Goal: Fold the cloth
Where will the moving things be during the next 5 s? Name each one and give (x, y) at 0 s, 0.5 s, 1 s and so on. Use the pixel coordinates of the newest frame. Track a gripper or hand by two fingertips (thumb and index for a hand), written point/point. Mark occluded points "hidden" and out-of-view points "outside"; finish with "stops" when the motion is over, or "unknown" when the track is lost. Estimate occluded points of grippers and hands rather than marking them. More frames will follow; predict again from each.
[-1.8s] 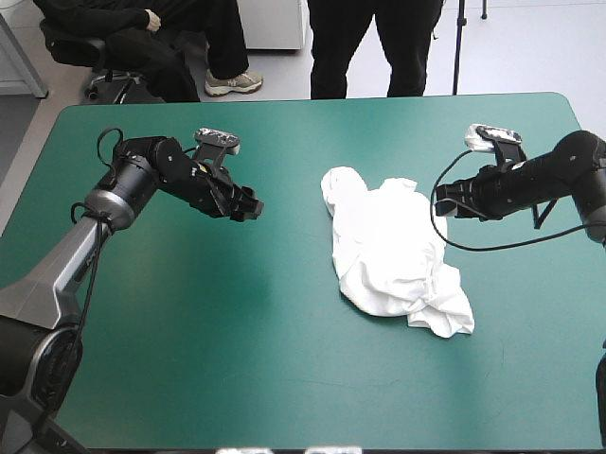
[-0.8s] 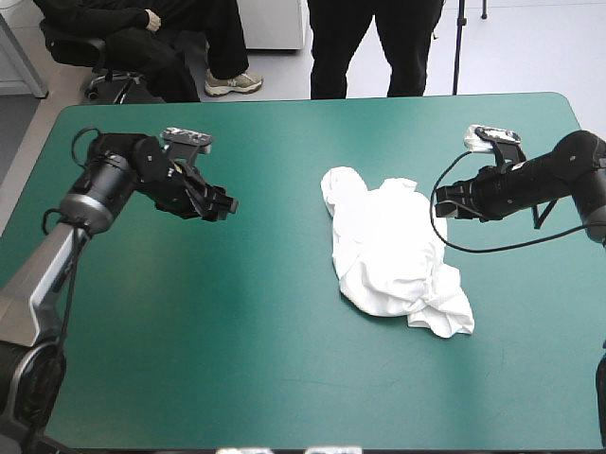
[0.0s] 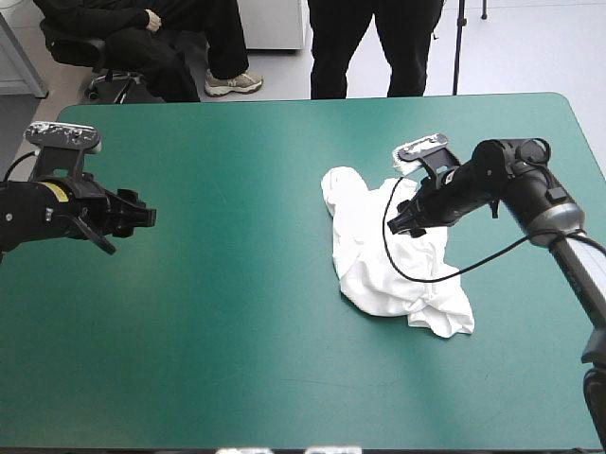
white T-shirt: (395, 251) (394, 251) (374, 262) (301, 325) (292, 340) stops
left gripper: (128, 191)/(124, 236) (120, 194)/(116, 239) (120, 194)/(116, 239) (120, 194)/(116, 239) (121, 194)/(117, 239) (138, 191)/(132, 234) (158, 222)/(169, 243) (170, 260)/(198, 265) (189, 278)/(217, 283) (199, 279)/(214, 282) (207, 280)/(212, 282)
right gripper: (401, 205)/(417, 236) (379, 219)/(391, 243) (348, 250)/(356, 262) (281, 326)/(287, 336) (257, 334)/(275, 355) (329, 263)/(349, 294) (372, 253)/(392, 290) (380, 263)/(401, 300) (379, 266)/(400, 303) (377, 296)/(398, 330) (376, 329)/(395, 362)

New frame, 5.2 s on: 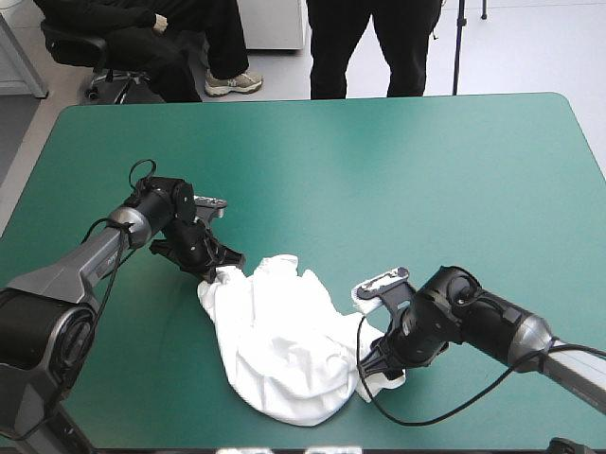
white T-shirt: (292, 340) (292, 340) (292, 340) (299, 282) (301, 200) (297, 239) (293, 278) (300, 299) (306, 309) stops
left gripper: (207, 280)/(212, 282) (207, 280)/(212, 282) (204, 278)/(209, 280) (176, 191)/(182, 193) (116, 89)/(121, 93) (108, 119)/(114, 124) (100, 148)/(106, 155) (153, 170)/(159, 173) (193, 186)/(204, 187) (192, 195)/(216, 194) (161, 170)/(187, 173)
right gripper: (377, 345)/(393, 377) (379, 353)/(392, 374) (380, 359)/(386, 367) (418, 240)/(422, 246) (473, 101)/(476, 107) (489, 129)/(492, 136) (505, 158)/(508, 166) (460, 174)/(464, 179) (421, 187)/(434, 190) (411, 197)/(441, 199) (426, 168)/(450, 177)

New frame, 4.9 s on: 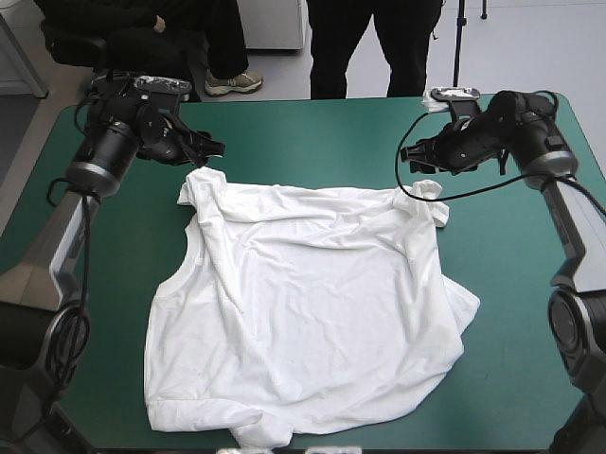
white T-shirt: (305, 310) (305, 310) (305, 310) (305, 310) (303, 309) (271, 289) (239, 270) (209, 252) stops
left gripper: (174, 164)/(202, 166) (123, 193)/(142, 200) (123, 268)/(147, 272) (132, 300)/(154, 303) (138, 328)/(158, 329) (113, 273)/(128, 275) (88, 219)/(97, 220) (64, 169)/(70, 168) (61, 159)/(79, 156) (92, 169)/(106, 183) (179, 207)/(172, 247)
right gripper: (415, 171)/(445, 171) (461, 160)/(468, 197) (487, 195)/(496, 235) (486, 194)/(495, 235) (485, 194)/(494, 235) (484, 194)/(493, 235) stops

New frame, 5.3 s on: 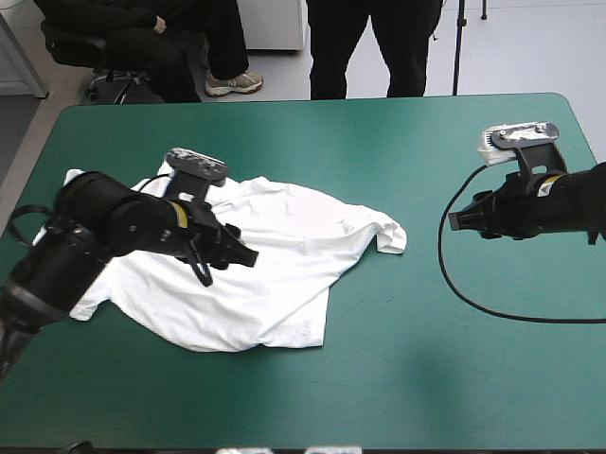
white T-shirt: (207, 253) (207, 253) (207, 253) (207, 253) (207, 253) (207, 253) (207, 253) (207, 253) (203, 244) (218, 217) (260, 177)
left gripper: (231, 227)/(220, 268) (267, 273)/(264, 309) (302, 320)/(308, 350) (309, 338)/(313, 348) (308, 340)/(311, 346) (308, 340)/(311, 346) (308, 340)/(311, 346) (308, 340)/(311, 346) (278, 296)/(281, 301) (245, 250)/(249, 253) outside
right gripper: (480, 194)/(490, 236) (480, 194)/(490, 236) (480, 194)/(490, 236) (479, 194)/(488, 236) (423, 214)/(436, 247) (393, 229)/(420, 230) (391, 239)/(415, 235) (395, 244)/(408, 242) (411, 221)/(416, 222) (423, 197)/(429, 199) outside

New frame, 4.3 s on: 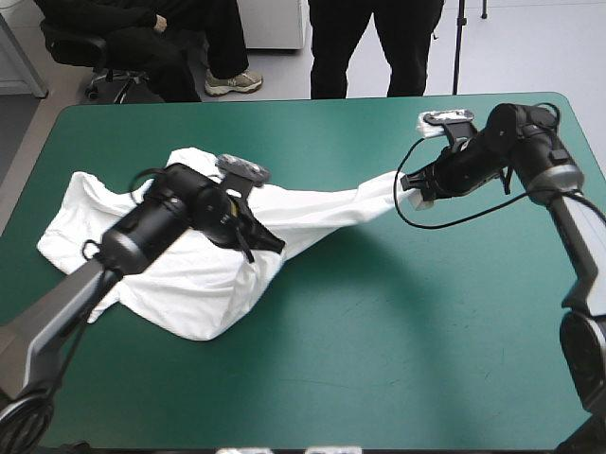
white T-shirt: (199, 236) (240, 196) (281, 156) (322, 116) (319, 87) (316, 59) (307, 73) (301, 135) (300, 186) (300, 227) (300, 258)
left gripper: (245, 250)/(249, 253) outside outside outside outside outside (195, 22)/(200, 26) (202, 140)/(206, 144) (194, 256)/(198, 260) (177, 335)/(180, 340) (159, 390)/(166, 409)
right gripper: (423, 197)/(429, 199) outside outside outside outside outside (417, 19)/(420, 25) (411, 143)/(416, 147) (420, 253)/(424, 257) (439, 320)/(443, 325) (458, 362)/(465, 386)
human hand: (165, 23)/(161, 31) outside outside outside outside (187, 71)/(193, 82) (187, 72)/(193, 83) (193, 73)/(198, 81) (197, 74)/(202, 80) stops

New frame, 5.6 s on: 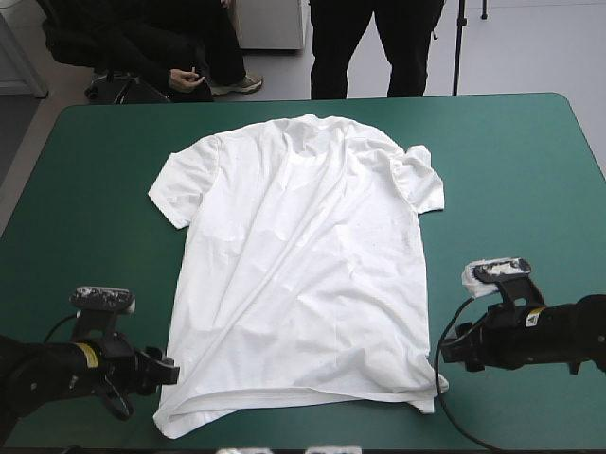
white T-shirt: (299, 265) (299, 265) (299, 265) (299, 265) (299, 265) (299, 265) (299, 265) (299, 265) (299, 263) (305, 239) (304, 218)
left gripper: (152, 349)/(148, 392) (165, 274)/(184, 280) (165, 259)/(190, 261) (169, 249)/(193, 250) (179, 248)/(192, 250) (187, 248)/(191, 250) (187, 248)/(191, 250) (187, 248)/(191, 250) (194, 237)/(198, 239) (183, 187)/(188, 188) (154, 139)/(159, 141)
right gripper: (462, 326)/(473, 370) (457, 250)/(468, 293) (456, 239)/(466, 281) (451, 229)/(462, 265) (440, 218)/(455, 239) (427, 212)/(447, 219) (409, 225)/(435, 224) (407, 237)/(425, 236) (408, 236)/(415, 236) (432, 183)/(438, 186) (451, 143)/(455, 147)

